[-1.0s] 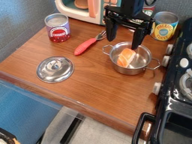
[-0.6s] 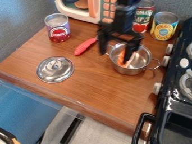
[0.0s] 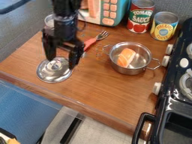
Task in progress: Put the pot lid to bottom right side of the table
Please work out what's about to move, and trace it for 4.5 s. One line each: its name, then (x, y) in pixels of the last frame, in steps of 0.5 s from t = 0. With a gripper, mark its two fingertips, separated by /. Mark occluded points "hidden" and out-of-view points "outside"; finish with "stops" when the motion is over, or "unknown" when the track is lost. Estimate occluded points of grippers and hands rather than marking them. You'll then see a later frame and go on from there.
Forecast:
silver pot lid: (55, 69) (55, 69) (55, 69) (53, 68) (53, 68) (82, 56) (123, 68) (123, 83) (121, 94) (119, 97)
black robot gripper: (51, 60)/(71, 69) (35, 59)/(57, 66) (39, 63)/(56, 68) (46, 66)/(54, 67) (49, 67)/(54, 68) (77, 55)/(83, 56) (118, 66)/(126, 68) (119, 81)/(126, 83) (116, 92)/(124, 94) (112, 94)/(122, 98)

